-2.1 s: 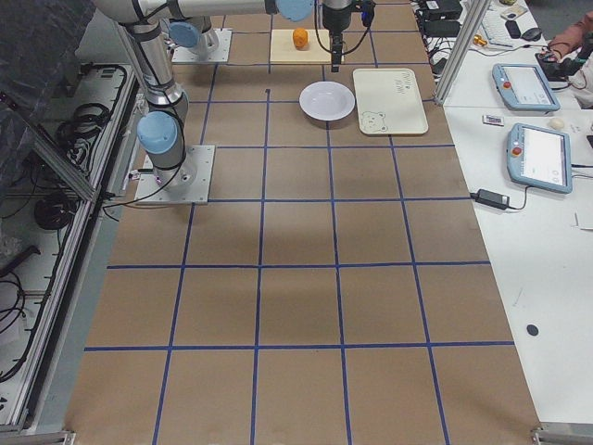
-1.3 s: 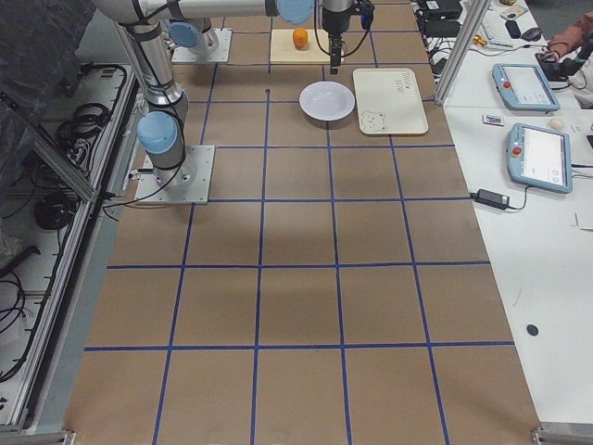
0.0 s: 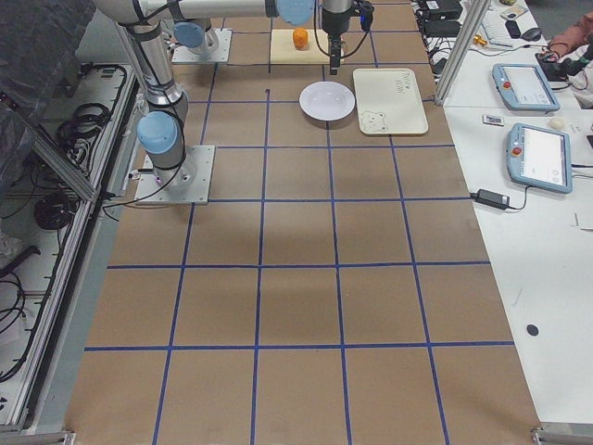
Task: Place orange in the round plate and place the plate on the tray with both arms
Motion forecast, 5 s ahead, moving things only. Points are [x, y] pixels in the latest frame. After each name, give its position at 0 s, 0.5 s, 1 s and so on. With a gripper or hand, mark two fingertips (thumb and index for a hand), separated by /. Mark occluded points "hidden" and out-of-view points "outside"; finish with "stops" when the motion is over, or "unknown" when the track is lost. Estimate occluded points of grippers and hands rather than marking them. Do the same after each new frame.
orange: [300, 38] [300, 38] [300, 38] [300, 38] [300, 38] [306, 51] [314, 68] [322, 84] [323, 89] [324, 94] [325, 98]
robot's left gripper: outside [313, 4]/[314, 17] [306, 17]/[307, 30] [303, 26]/[303, 38] [302, 31]/[301, 40] [316, 24]/[316, 33] [324, 41]/[327, 49] [323, 75]/[327, 84] [326, 89]/[330, 100] [329, 49]/[333, 61] outside/[312, 9]

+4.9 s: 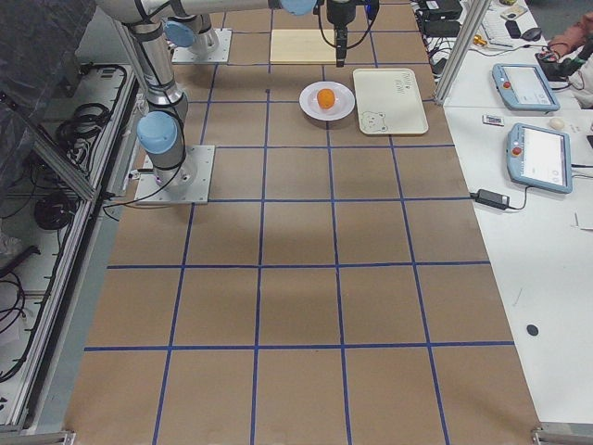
orange: [325, 98] [325, 98] [325, 98] [325, 98] [325, 98] [325, 98] [325, 98] [325, 98] [326, 95] [327, 91] [334, 88]
human hand: outside [558, 43]/[553, 39] [544, 40]/[535, 36] [536, 39]/[524, 35] [536, 39]/[524, 35] [530, 37]/[518, 33] [518, 32]/[505, 27] [507, 27]/[491, 22] outside outside outside
robot's left gripper: [313, 3]/[316, 15] outside/[314, 2] outside outside stops
robot's right gripper: [339, 48]/[340, 67] [345, 53]/[345, 75] [344, 70]/[342, 95] [345, 80]/[344, 104] [335, 91]/[336, 114] [333, 97]/[332, 119] [328, 99]/[325, 121] [324, 98]/[322, 117] [322, 101]/[321, 114] [322, 106]/[322, 107] [326, 100]/[325, 101]

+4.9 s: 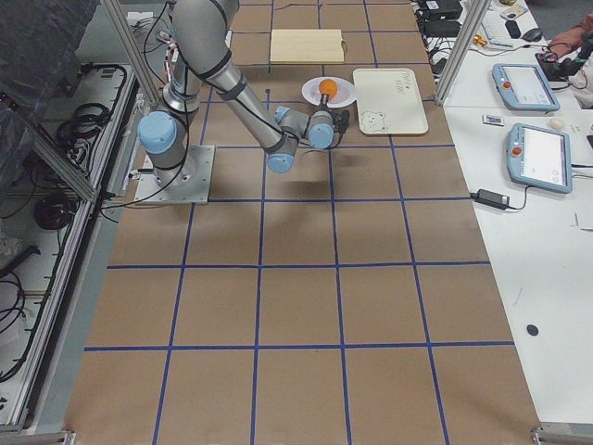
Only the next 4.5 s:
orange: [328, 88] [363, 86] [397, 84] [391, 87] [387, 90] [386, 92] hidden hidden hidden [388, 94]
round white plate: [329, 92] [359, 90] [388, 88] [387, 91] [386, 95] [385, 97] stops
robot's right gripper: [324, 102]/[323, 103] [352, 90]/[352, 92] [381, 97]/[380, 99] [383, 102]/[383, 104] [381, 105]/[381, 106] [379, 106]/[379, 108] [385, 100]/[381, 115] [395, 100]/[392, 122] [377, 92]/[374, 114] [343, 69]/[345, 87]

